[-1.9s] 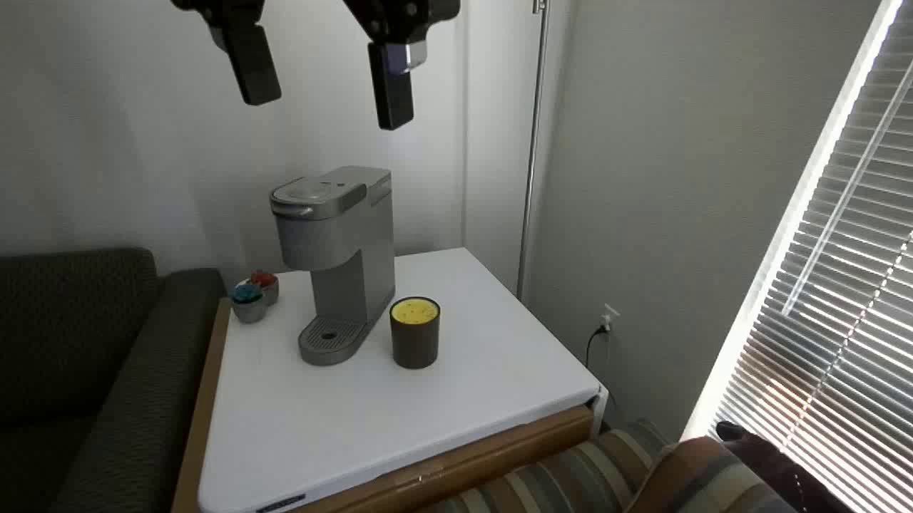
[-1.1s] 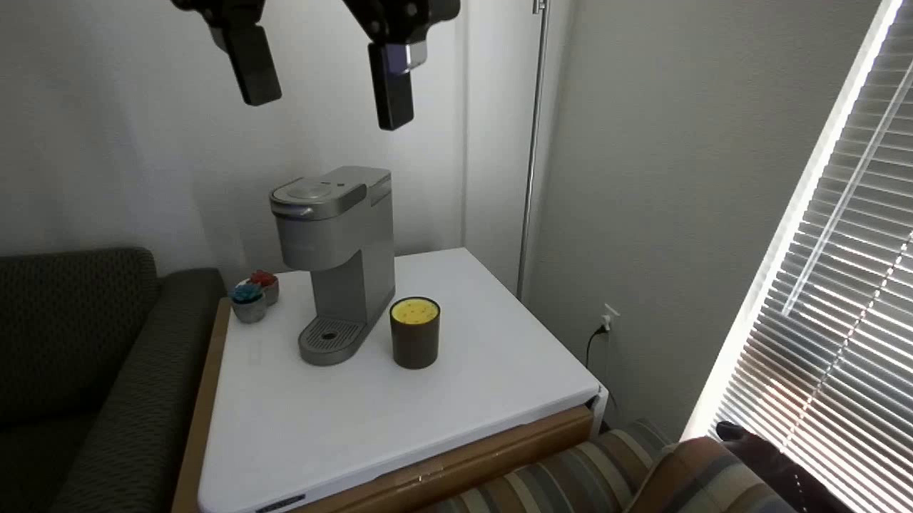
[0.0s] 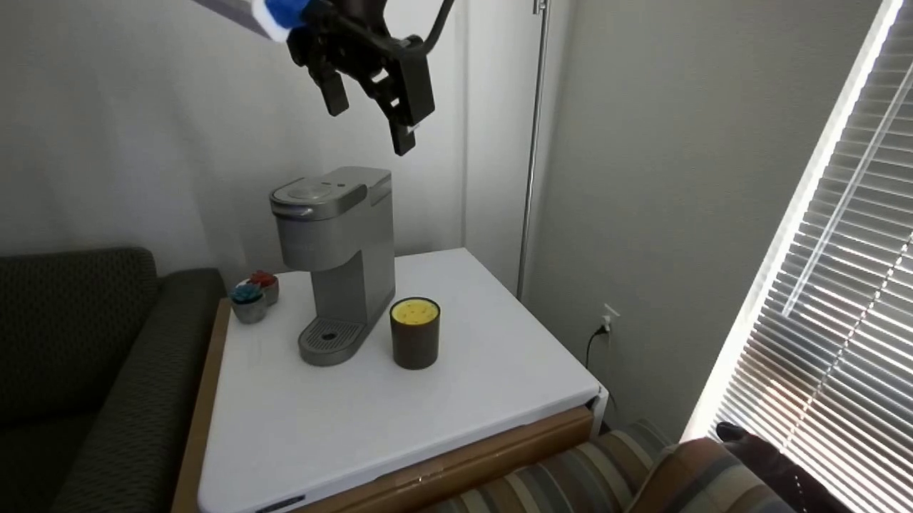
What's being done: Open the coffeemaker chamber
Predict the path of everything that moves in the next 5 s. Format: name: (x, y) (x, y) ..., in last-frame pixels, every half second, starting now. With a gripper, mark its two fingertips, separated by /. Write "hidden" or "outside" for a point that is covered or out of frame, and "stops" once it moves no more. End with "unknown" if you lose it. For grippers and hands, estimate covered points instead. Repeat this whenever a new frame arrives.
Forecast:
gripper: (408, 147)/(344, 114) (397, 156)/(335, 123) (292, 240)/(236, 200) (286, 252)/(243, 212) (279, 264)/(259, 223) (274, 267)/(268, 226) (281, 276)/(283, 249) (294, 260)/(294, 257) (293, 249)/(293, 249) (291, 236)/(291, 235) (292, 231)/(292, 231)

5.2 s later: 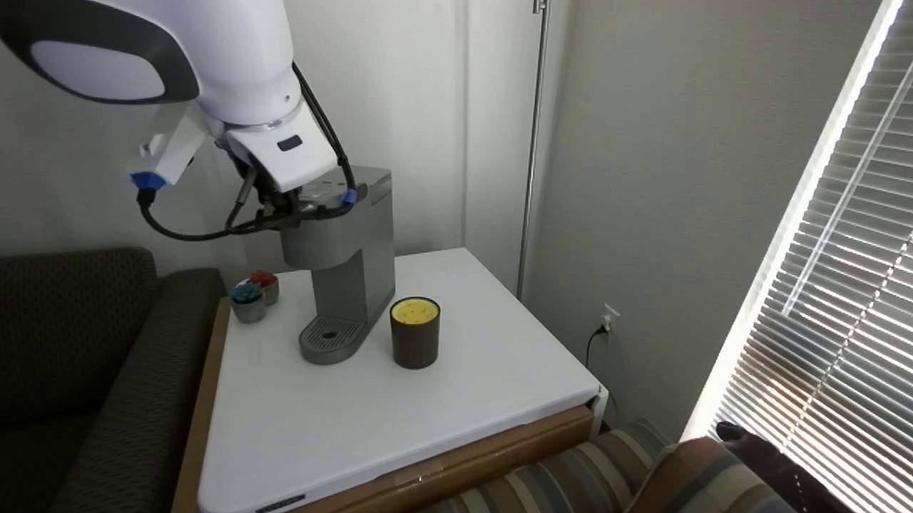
gray coffeemaker lid with handle: (320, 198) (321, 195) (321, 194) (323, 192) (324, 190) (327, 186) (329, 180) (330, 171) stops
gripper: (293, 227)/(293, 227) (292, 204)/(293, 203) (290, 201)/(290, 200) (298, 194)/(298, 194) (302, 191)/(302, 191) (308, 187)/(308, 186) (315, 175)/(315, 174) (320, 157)/(320, 157) (324, 144)/(323, 143) (325, 136)/(325, 135) (325, 135)/(325, 135)

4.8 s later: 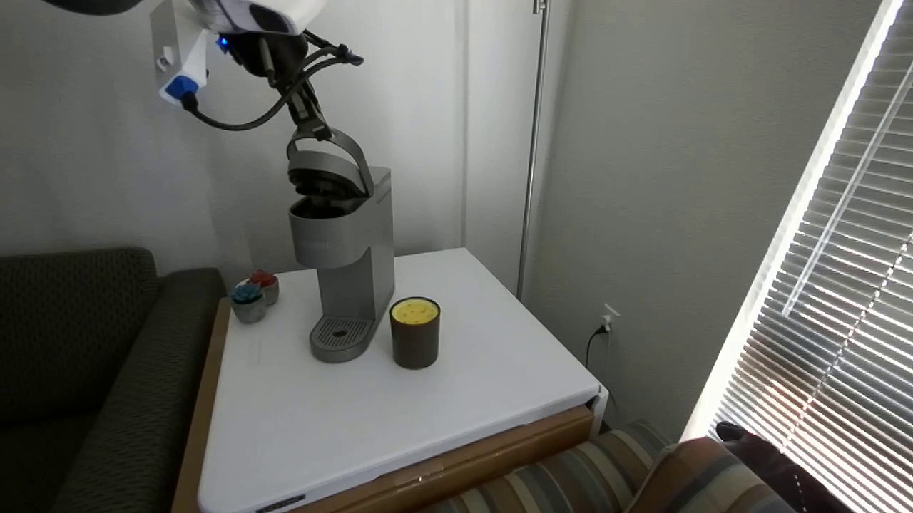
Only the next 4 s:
gripper: (325, 136)/(325, 135) (326, 132)/(326, 131) (331, 123)/(331, 123) (335, 118)/(335, 118) (341, 112)/(341, 112) (346, 111)/(346, 111) (340, 121)/(340, 121) (321, 149)/(321, 149) (307, 165)/(301, 152)

